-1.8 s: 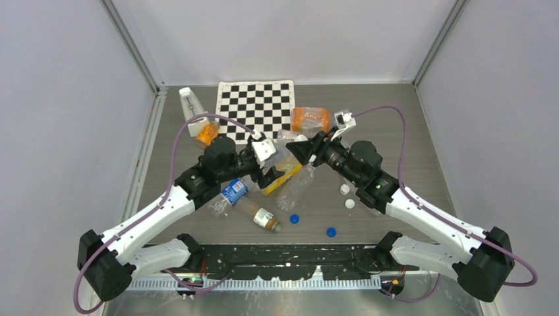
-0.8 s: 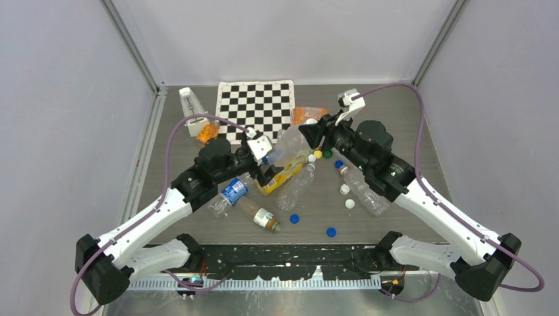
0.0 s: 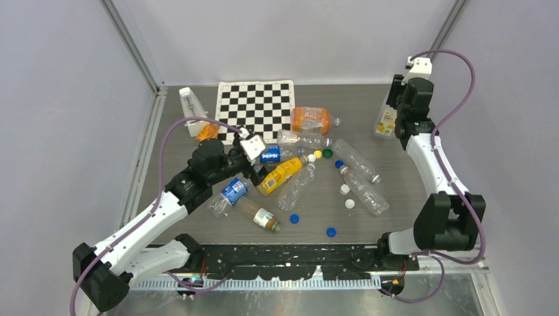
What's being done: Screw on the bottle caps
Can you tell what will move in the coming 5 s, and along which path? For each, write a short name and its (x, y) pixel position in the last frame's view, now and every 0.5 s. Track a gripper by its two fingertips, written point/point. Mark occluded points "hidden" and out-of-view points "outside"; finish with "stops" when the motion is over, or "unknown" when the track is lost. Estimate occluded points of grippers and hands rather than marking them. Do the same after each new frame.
robot's left gripper: (260, 140)/(276, 165) (258, 139)/(274, 164) (258, 140)/(273, 164) (260, 142)/(276, 167) (262, 145)/(277, 169) (265, 150)/(280, 172) (263, 152)/(279, 174) stops
robot's right gripper: (394, 90)/(406, 92) (393, 95)/(405, 97) (388, 97)/(414, 100) (404, 94)/(431, 105) (375, 130)/(394, 139) (349, 159)/(367, 171) (341, 175)/(368, 178) (352, 164)/(378, 170) (352, 163)/(375, 172) (354, 160)/(377, 174) (371, 165)/(384, 187)

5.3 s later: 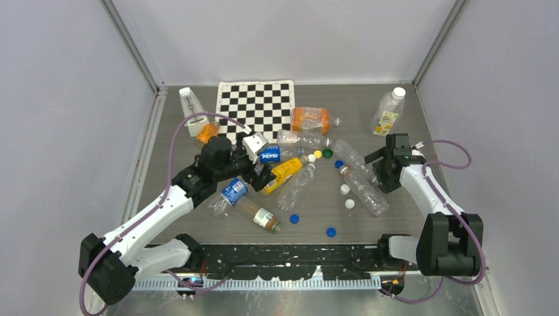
clear plastic bottle: (355, 161) (358, 154) (364, 146) (370, 139) stops
robot's right gripper: (368, 164)/(380, 185) (374, 150)/(386, 169) (342, 165)/(359, 173) (334, 187)/(349, 186) (338, 187)/(349, 184) (340, 188)/(348, 185) (342, 187)/(346, 185) (339, 183)/(340, 182) (346, 182)/(352, 182) (346, 188)/(355, 193) (345, 187)/(350, 191)

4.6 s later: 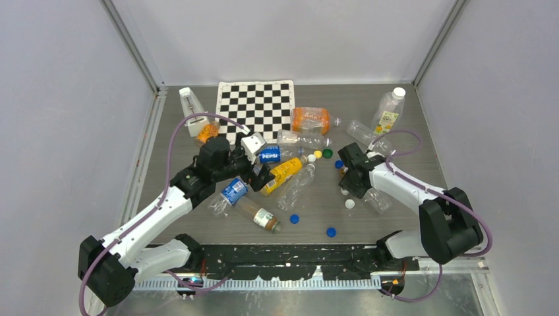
clear plastic bottle: (296, 187) (296, 187) (296, 187) (293, 189) (286, 190) (279, 191) (273, 193) stops
brownish bottle with green cap: (259, 215) (259, 215) (259, 215) (259, 215) (256, 219) (249, 230) (241, 241) (237, 250) stops
white cap with blue logo: hidden hidden hidden hidden hidden hidden (321, 210) (324, 215) (327, 220) hidden hidden
robot's right gripper: (345, 188)/(354, 194) (346, 187)/(349, 190) (336, 174)/(340, 175) (328, 187)/(331, 186) (316, 195)/(322, 191) (308, 199)/(316, 193) (303, 200)/(316, 192) (311, 207)/(330, 205) (317, 217)/(332, 217) (324, 211)/(328, 211) (324, 188)/(327, 186)

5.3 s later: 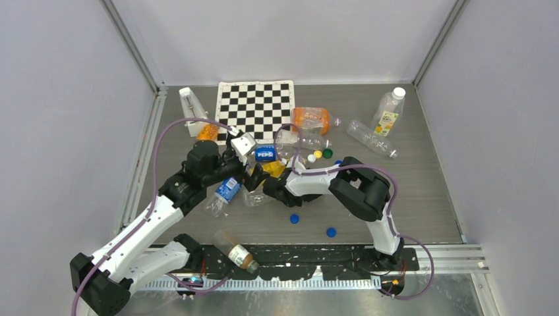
clear plastic bottle: hidden hidden (362, 196) (362, 196) (361, 196) (348, 190) (316, 171) (285, 153) (272, 152) stops
robot's right gripper: (322, 189)/(326, 187) (319, 191)/(329, 185) (307, 199)/(326, 190) (333, 183)/(357, 179) (338, 185)/(362, 182) (344, 185)/(363, 184) (327, 153)/(346, 158) (279, 142)/(295, 147) (264, 140)/(277, 147) (267, 142)/(277, 150) (264, 144)/(274, 151)

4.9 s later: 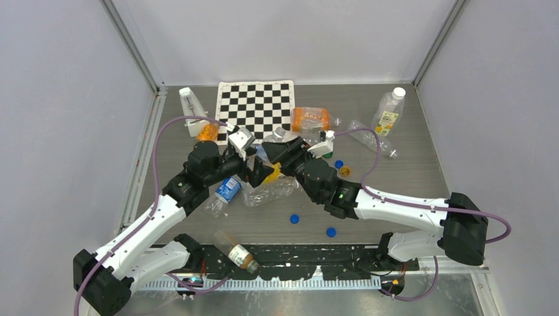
clear plastic bottle: (270, 154) (270, 154) (270, 154) (269, 154) (271, 162) (272, 169) (272, 174) stops
white cap with blue logo: hidden hidden hidden (320, 194) (320, 194) (320, 194) (320, 194) (320, 194) (320, 194) (320, 193) (321, 179)
robot's left gripper: (257, 151)/(274, 168) (261, 155)/(271, 166) (261, 156)/(271, 167) (262, 157)/(271, 169) (265, 161)/(273, 175) (265, 167)/(270, 183) (265, 172)/(270, 187) stops
robot's right gripper: (264, 144)/(275, 151) (264, 144)/(274, 151) (263, 145)/(275, 152) (291, 151)/(311, 156) (322, 172)/(346, 177) (317, 192)/(336, 193) (314, 192)/(328, 193) (315, 191)/(325, 192) (316, 191)/(324, 192) (316, 192)/(324, 193) (317, 176)/(325, 175)

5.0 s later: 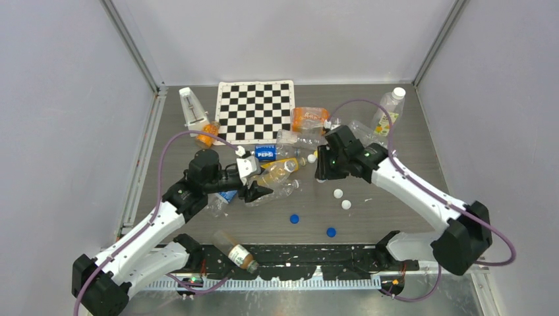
white cap with blue logo: (321, 179) hidden hidden (298, 172) (296, 174) (294, 176) (293, 175) (290, 164) (291, 162) stops
robot's right gripper: (317, 176)/(325, 176) (309, 165)/(316, 161) (301, 171)/(304, 165) (297, 171)/(300, 164) (294, 174)/(296, 168) (294, 178)/(295, 172) (293, 175)/(295, 169) (290, 164)/(294, 161) (290, 161)/(294, 159) stops

